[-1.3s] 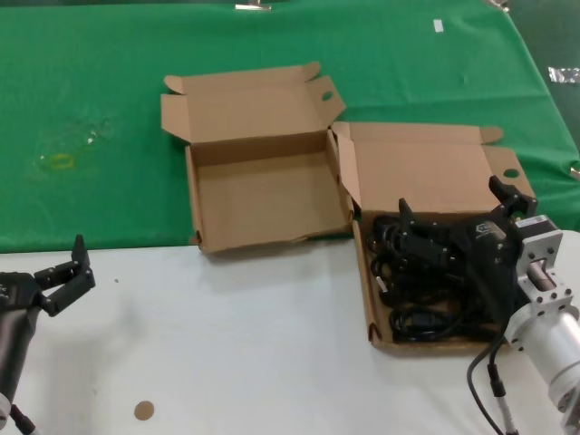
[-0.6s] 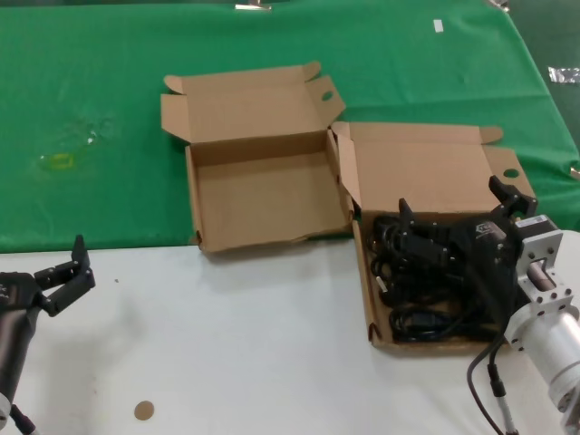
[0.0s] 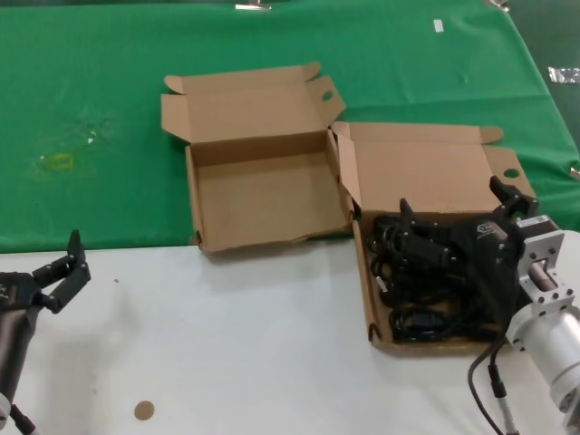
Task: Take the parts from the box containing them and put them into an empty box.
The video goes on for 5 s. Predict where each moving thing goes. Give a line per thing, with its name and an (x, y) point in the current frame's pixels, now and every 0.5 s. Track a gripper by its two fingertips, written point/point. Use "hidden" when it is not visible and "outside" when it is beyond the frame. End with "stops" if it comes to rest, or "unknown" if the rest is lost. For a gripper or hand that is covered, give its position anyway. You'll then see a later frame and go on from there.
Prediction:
black bundled power cord: (460, 260) (460, 260) (460, 260) (460, 260) (460, 260) (460, 260) (460, 260) (459, 254) (458, 245) (405, 217) (318, 175)
robot's left gripper: outside/(78, 233) outside/(68, 229) (20, 227)/(49, 225) (30, 225)/(40, 225) stops
robot's right gripper: (407, 205)/(494, 184) (421, 203)/(508, 171) (443, 230)/(511, 163) (471, 279)/(497, 189) (473, 292)/(479, 205) (464, 296)/(469, 219) (457, 285)/(460, 232) (456, 271)/(457, 244) (457, 259)/(458, 245) (410, 206)/(411, 192) (307, 169)/(308, 155)

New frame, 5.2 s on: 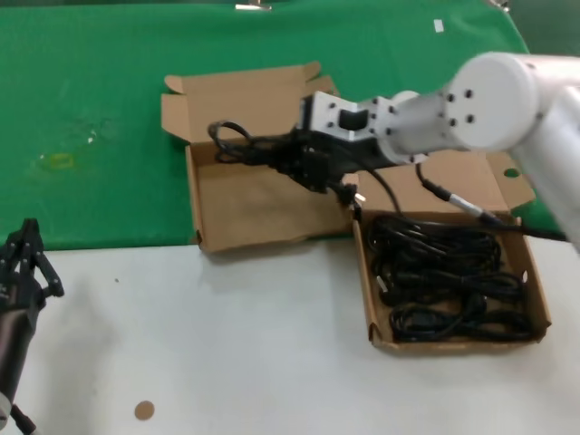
black bundled power cord: (283, 159) (276, 162) (270, 166) (259, 180) stops
robot's left gripper: (31, 225)/(39, 225) (31, 225)/(39, 225) (31, 225)/(39, 225) (31, 225)/(39, 225) (31, 225)/(39, 225) (30, 225)/(40, 225) (19, 227)/(50, 225) (1, 233)/(65, 228) outside/(79, 234) outside/(82, 236) outside/(82, 236)
robot's right gripper: (277, 164)/(278, 151) (256, 169)/(258, 156) (264, 168)/(266, 156) (263, 173)/(265, 152) (266, 173)/(271, 131) (258, 188)/(270, 119) (241, 200)/(273, 126) (254, 199)/(305, 135) (295, 197)/(363, 147) (359, 200)/(438, 168) (405, 206)/(491, 184)

